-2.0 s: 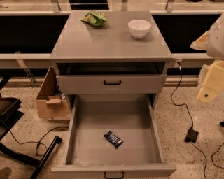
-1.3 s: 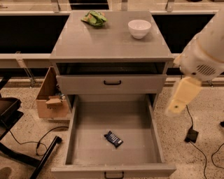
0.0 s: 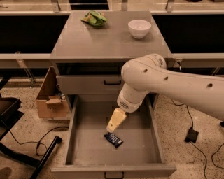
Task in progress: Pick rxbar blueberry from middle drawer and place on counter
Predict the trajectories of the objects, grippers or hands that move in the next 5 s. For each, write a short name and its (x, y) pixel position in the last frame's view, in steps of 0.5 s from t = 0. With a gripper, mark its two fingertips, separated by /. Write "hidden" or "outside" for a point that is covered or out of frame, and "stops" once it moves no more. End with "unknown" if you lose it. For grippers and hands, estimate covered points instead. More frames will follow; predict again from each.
robot gripper with yellow fingers: (109, 131)/(122, 116) (109, 133)/(121, 118) (107, 138)/(120, 124) (106, 142)/(119, 128) (106, 144)/(119, 131) (107, 145)/(119, 132) (108, 145)/(120, 132) (107, 148)/(119, 134) (106, 150)/(119, 136) (105, 151)/(118, 137) (104, 153)/(118, 138)

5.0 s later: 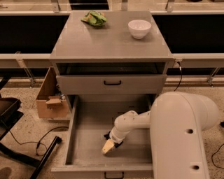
dark blue rxbar: (113, 139) (113, 139) (115, 137) (116, 137) (114, 139) (114, 136) (114, 132) (121, 126) (123, 127) (121, 118) (119, 100)
robot gripper with yellow fingers: (104, 153)/(118, 138) (109, 148)/(117, 138) (113, 145)/(117, 138) (114, 143)/(118, 138) (113, 144)/(117, 138) (113, 140)/(116, 135) (112, 137)/(115, 132) (118, 129)/(122, 124) (120, 131)/(124, 126) (119, 122)/(122, 116) (117, 104)/(120, 99)

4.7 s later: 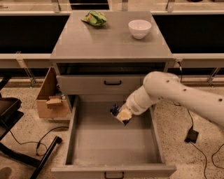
dark blue rxbar: (121, 115) (119, 93) (117, 71) (114, 52) (107, 41) (104, 30) (100, 30) (96, 33) (97, 37) (98, 43) (98, 45)
robot gripper with yellow fingers: (118, 119)/(122, 113) (116, 97)/(120, 92) (114, 76)/(118, 70) (111, 56)/(115, 50) (104, 45)/(108, 40) (101, 33)/(105, 28) (97, 33)/(101, 27) (94, 36)/(98, 30) (93, 37)/(100, 28) (92, 38)/(103, 25) (101, 30)/(114, 18)

